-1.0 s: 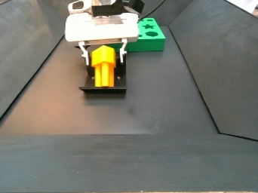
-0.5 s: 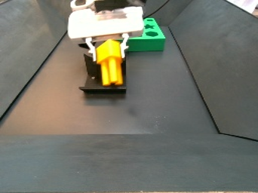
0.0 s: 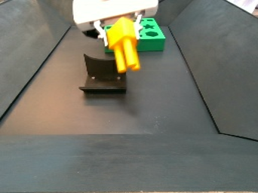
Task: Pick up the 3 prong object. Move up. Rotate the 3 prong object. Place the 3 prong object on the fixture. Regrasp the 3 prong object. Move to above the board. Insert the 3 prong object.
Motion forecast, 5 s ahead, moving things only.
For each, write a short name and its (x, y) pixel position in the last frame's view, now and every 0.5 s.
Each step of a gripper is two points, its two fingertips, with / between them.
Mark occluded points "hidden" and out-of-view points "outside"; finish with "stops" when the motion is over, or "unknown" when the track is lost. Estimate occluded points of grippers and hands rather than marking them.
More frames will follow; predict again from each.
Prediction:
orange three-prong object: (123, 44) (133, 28) (143, 12) hidden hidden hidden hidden (137, 1) (135, 3) (133, 11) (133, 19)
gripper: (116, 48)/(131, 45) (126, 26)/(143, 23) outside outside outside outside outside outside outside (130, 5)/(136, 6) (132, 13)/(138, 15)

